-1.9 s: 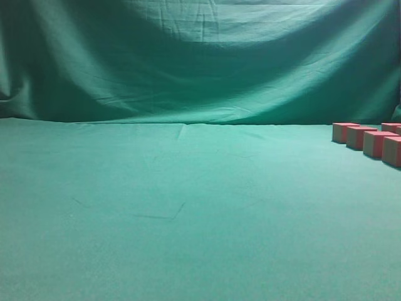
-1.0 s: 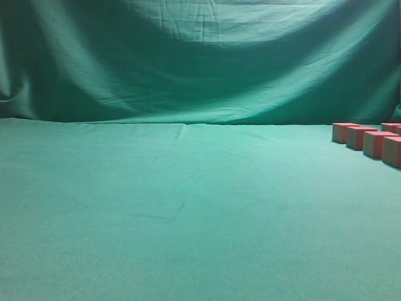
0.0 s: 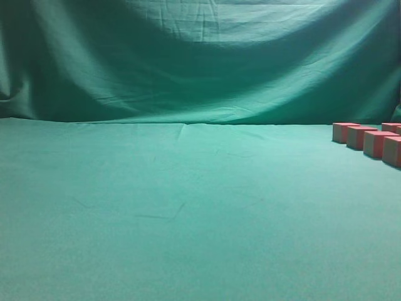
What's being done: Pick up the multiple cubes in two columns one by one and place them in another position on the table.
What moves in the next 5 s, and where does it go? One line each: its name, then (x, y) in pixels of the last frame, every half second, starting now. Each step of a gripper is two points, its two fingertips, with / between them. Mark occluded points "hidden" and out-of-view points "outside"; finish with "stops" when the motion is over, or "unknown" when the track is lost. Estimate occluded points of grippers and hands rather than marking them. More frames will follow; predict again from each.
pink cube: hidden hidden hidden hidden hidden hidden hidden hidden hidden (310, 40) (262, 73)
black gripper: outside outside outside outside outside outside outside (400, 167)/(400, 163) (400, 138)/(400, 134) (294, 55)/(324, 49) (245, 84)/(270, 80)

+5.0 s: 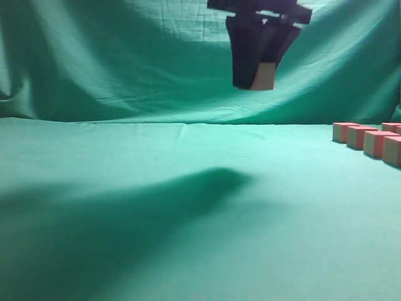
pink cube: (258, 76) (242, 115) (240, 138) (240, 141) (245, 140) (243, 144) stops
black gripper: (242, 87)/(266, 83) (229, 126)/(251, 123) (227, 149)/(248, 144) (228, 152)/(248, 147) (233, 151)/(253, 147) (231, 154)/(252, 150) (231, 154)/(252, 150) (226, 155)/(256, 149) (216, 127)/(262, 120) (212, 66)/(256, 63) outside

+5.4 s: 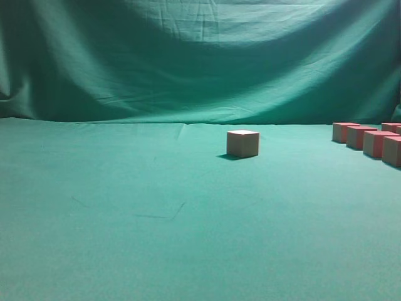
pink cube: hidden hidden hidden hidden hidden (397, 23) hidden (207, 46) (194, 89) (201, 120) (208, 128)
black gripper: outside outside outside outside outside (386, 23)/(400, 23) outside (196, 57)/(212, 53) (188, 101)/(199, 97) (196, 133)/(205, 128) (203, 140)/(212, 135)

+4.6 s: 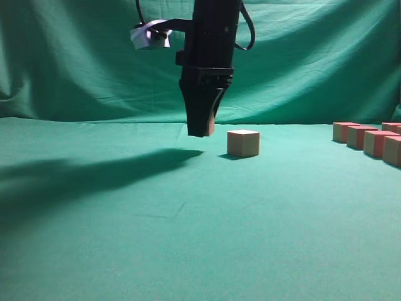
pink cube: (202, 124) (209, 128) (207, 140) stops
black gripper: (197, 136)/(206, 132) (204, 140)/(212, 136) (202, 152)/(212, 147) (201, 153)/(213, 147) (200, 154)/(214, 146) (197, 156)/(216, 145) outside outside outside outside (372, 145)/(400, 143)

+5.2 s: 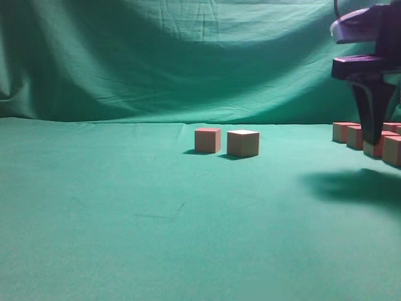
pink cube: (399, 152) (399, 152) (393, 138) (380, 105) (367, 71) (200, 36) (156, 66) (159, 104) (166, 126) (165, 134) (167, 138)
black gripper: (372, 145)/(400, 143) (375, 147)/(400, 145) (373, 136)/(399, 133) (361, 104)/(394, 100) (350, 73)/(388, 68) (185, 37)/(214, 33) (142, 68)/(169, 65) (144, 107)/(170, 104) (153, 129)/(179, 125) (152, 137)/(179, 134) (154, 142)/(180, 138)

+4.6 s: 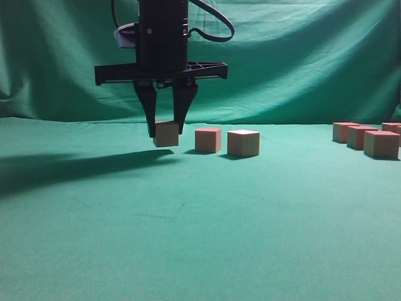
pink cube: (165, 134) (168, 140) stops
black gripper: (152, 137)/(179, 134) (155, 144)/(181, 140) (153, 144)/(184, 139) (151, 144)/(187, 139) outside outside outside outside outside outside outside

